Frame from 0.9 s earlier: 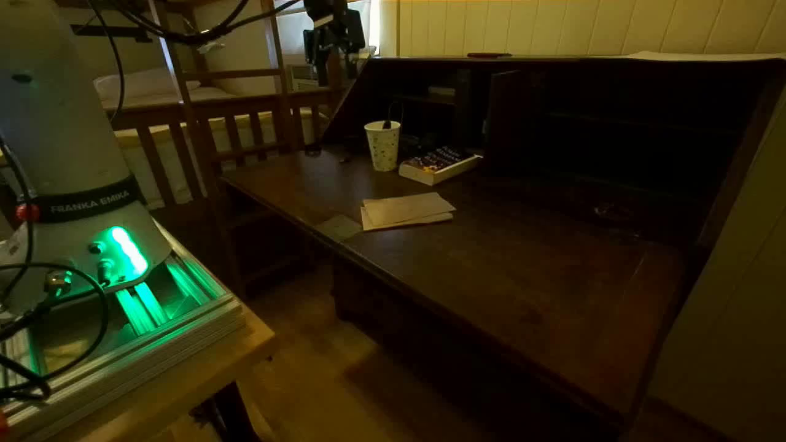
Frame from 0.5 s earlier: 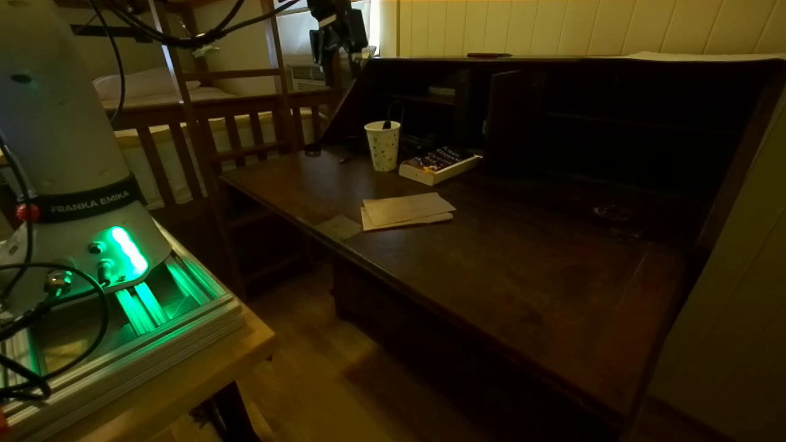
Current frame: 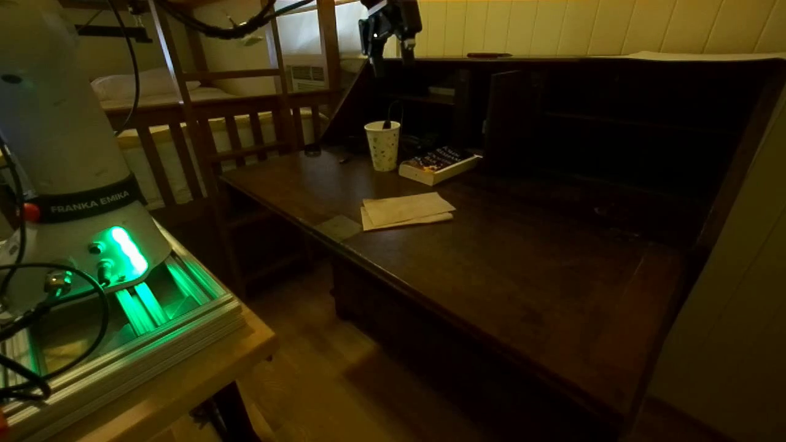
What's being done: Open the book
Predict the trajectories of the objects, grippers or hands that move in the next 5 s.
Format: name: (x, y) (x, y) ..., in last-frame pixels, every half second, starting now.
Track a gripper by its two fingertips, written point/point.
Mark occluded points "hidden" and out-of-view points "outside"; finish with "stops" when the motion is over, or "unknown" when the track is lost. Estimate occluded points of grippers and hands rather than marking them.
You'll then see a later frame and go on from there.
paperback book with dark cover: (440, 166) (440, 166) (440, 166) (440, 166) (440, 166) (440, 166) (440, 166) (430, 167) (416, 169) (414, 169) (422, 170)
gripper: (407, 66)/(382, 77) (434, 78)/(414, 83) (440, 80)/(420, 85) (452, 115)/(429, 117) (455, 124)/(432, 126) (444, 147)/(422, 148) (445, 158)/(423, 158) (439, 161)/(417, 161) (418, 166)/(398, 166) (411, 168)/(400, 169) (425, 171)/(420, 171)

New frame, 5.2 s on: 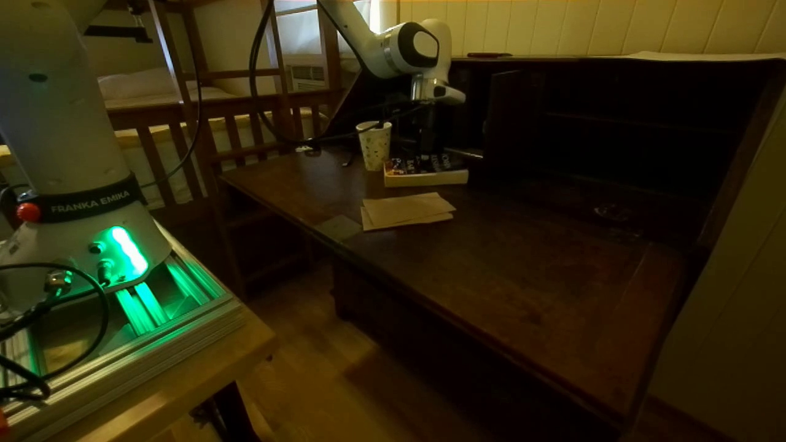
paperback book with dark cover: (426, 171) (417, 173) (415, 176) (414, 178) (417, 176) (419, 174) (421, 169) (426, 167) (419, 160) (409, 160) (407, 166)
gripper: (422, 172)/(420, 173) (414, 173)/(419, 175) (411, 170)/(420, 172) (417, 170)/(424, 173) (421, 171)/(427, 173) (424, 170)/(431, 171) (431, 175)/(435, 174) (439, 165)/(439, 165) (422, 146)/(422, 146) (415, 125)/(415, 125) (422, 109)/(415, 112)

